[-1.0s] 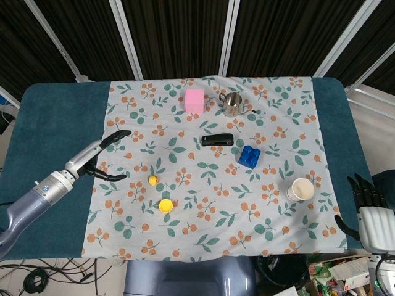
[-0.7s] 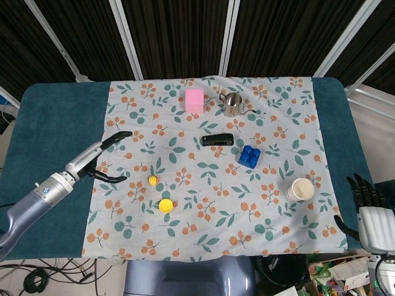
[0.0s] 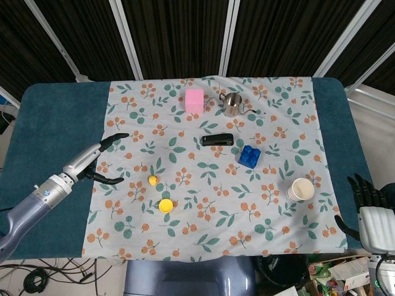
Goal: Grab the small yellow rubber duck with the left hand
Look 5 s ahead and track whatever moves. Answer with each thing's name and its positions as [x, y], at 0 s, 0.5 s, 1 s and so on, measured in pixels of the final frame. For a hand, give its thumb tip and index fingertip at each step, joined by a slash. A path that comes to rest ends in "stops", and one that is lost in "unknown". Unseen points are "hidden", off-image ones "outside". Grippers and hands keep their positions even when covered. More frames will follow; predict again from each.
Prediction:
small yellow rubber duck: [153, 180] [153, 180] [153, 180] [153, 180] [153, 180] [153, 180] [153, 181] [155, 180] [162, 192] [164, 205] [166, 207]
left robot hand: [124, 179]/[129, 134] [115, 179]/[123, 137] [120, 188]/[131, 154] [135, 186]/[145, 162] [147, 186]/[154, 169] [151, 187]/[157, 175] [151, 187]/[155, 176] [153, 185]/[158, 176] [160, 197]/[165, 187] [162, 210]/[169, 200] [164, 211]/[170, 202]

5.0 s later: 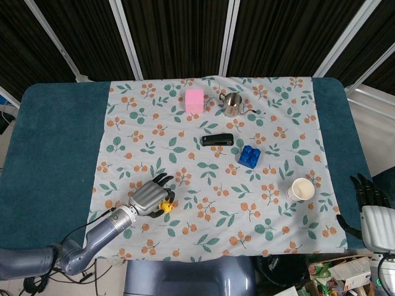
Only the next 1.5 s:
left robot hand: [164, 211]/[170, 202] [164, 210]/[177, 194] [154, 201]/[170, 173] [113, 186]/[123, 149]

